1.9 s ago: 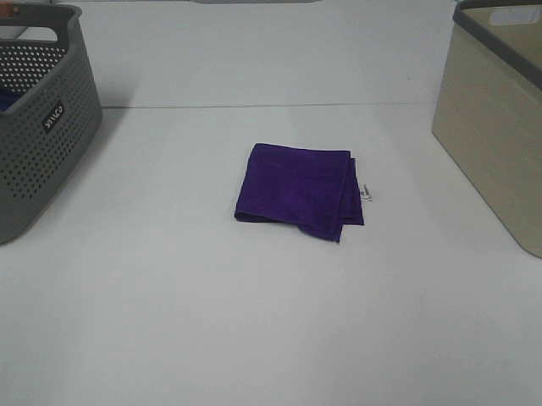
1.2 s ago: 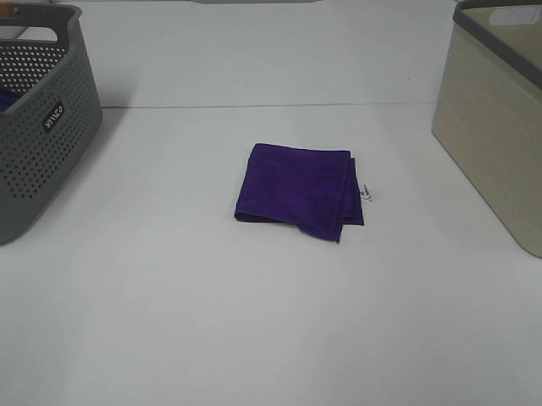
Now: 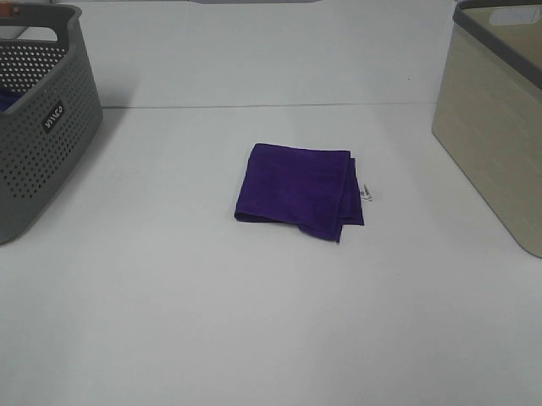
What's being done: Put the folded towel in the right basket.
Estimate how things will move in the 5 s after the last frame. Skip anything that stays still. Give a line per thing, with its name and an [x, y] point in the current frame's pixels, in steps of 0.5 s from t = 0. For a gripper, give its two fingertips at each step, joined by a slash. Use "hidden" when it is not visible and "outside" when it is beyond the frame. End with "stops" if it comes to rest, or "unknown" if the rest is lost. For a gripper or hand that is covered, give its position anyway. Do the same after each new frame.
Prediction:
folded purple towel: [300, 189] [300, 189] [300, 189] [300, 189] [300, 189] [300, 189] [300, 189] [300, 189] [300, 189] [300, 189] [271, 186]
black robot gripper: outside outside outside outside outside outside [345, 180]/[407, 199] [339, 179]/[398, 198] [332, 178]/[388, 197] [320, 174]/[374, 197] [276, 175]/[325, 192]

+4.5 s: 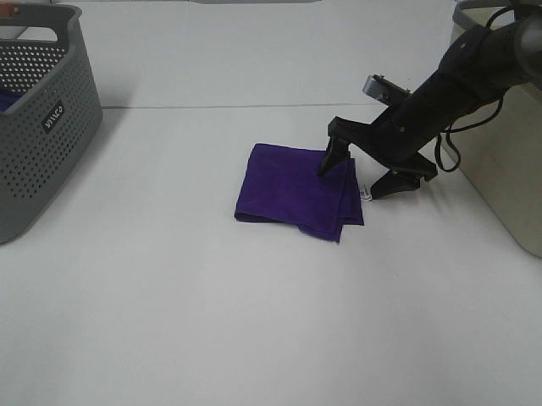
folded purple towel: [300, 189] [269, 186] [232, 185] [237, 184] [307, 148] hidden hidden hidden hidden hidden hidden
black robot gripper: [319, 174]/[373, 197] [273, 176]/[322, 192] [265, 190]/[278, 194] [270, 188]/[276, 189] [303, 105]/[308, 107] outside outside outside outside outside outside

